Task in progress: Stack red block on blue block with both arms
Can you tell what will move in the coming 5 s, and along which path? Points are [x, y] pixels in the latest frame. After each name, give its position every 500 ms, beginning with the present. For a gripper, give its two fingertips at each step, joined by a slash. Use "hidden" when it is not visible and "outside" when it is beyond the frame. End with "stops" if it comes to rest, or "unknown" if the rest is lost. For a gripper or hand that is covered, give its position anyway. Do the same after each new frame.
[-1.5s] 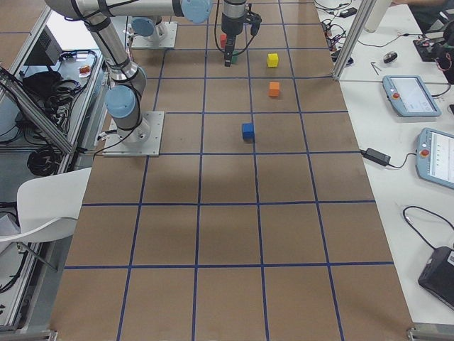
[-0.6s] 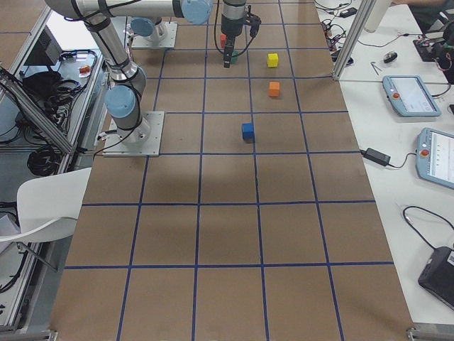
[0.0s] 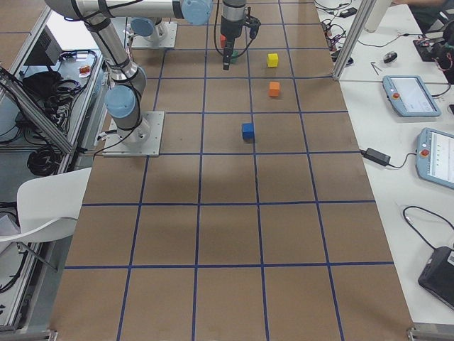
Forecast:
red block: [225, 40] [225, 40] [225, 40] [225, 40] [225, 40] hidden hidden hidden [250, 69] [249, 72] [248, 75]
robot's left gripper: outside [234, 3]/[234, 12] [228, 23]/[229, 32] [225, 33]/[225, 42] [223, 38]/[224, 44] [232, 32]/[232, 38] [244, 37]/[244, 42] [248, 56]/[248, 62] [249, 68]/[248, 74] [249, 67]/[248, 75] [254, 37]/[253, 47]

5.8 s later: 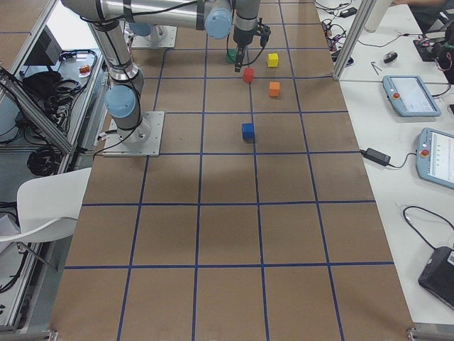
red block: [248, 75] [248, 75] [248, 75] [248, 75] [248, 75] [248, 75] [249, 73] [249, 70] [250, 68] [256, 65] [257, 88]
robot's right gripper: [241, 57]/[238, 71] [246, 55]/[242, 67] [247, 57]/[243, 69] [247, 62]/[244, 73] [248, 64]/[244, 75] [246, 66]/[243, 77] [245, 69]/[242, 80] [244, 73]/[242, 79] [246, 65]/[244, 72] [251, 63]/[249, 70] [255, 79]/[254, 88]

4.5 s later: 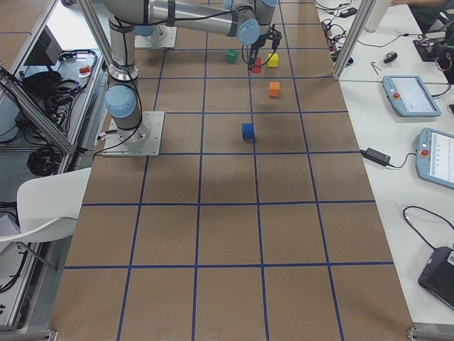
red block: [256, 65] [257, 88] [257, 110] [255, 113] [254, 117] [252, 121] [250, 123] stops
robot's right gripper: [251, 63]/[249, 70] [255, 80]/[254, 88] [250, 105]/[251, 115] [248, 113]/[249, 122] [246, 116]/[247, 125] [246, 118]/[246, 127] [244, 119]/[245, 128] [244, 120]/[244, 129] [244, 121]/[244, 130] [244, 121]/[244, 130] [244, 116]/[245, 131]

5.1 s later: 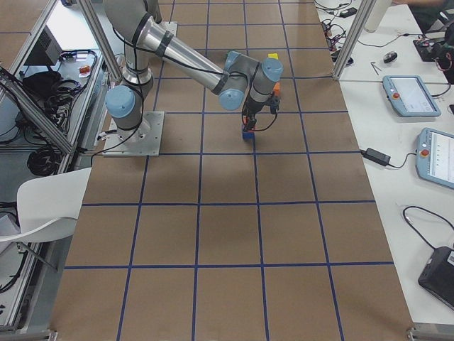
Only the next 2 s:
robot's right gripper: [244, 116]/[245, 131] [250, 109]/[250, 124] [248, 91]/[247, 106] [243, 79]/[241, 94] [238, 63]/[236, 76]

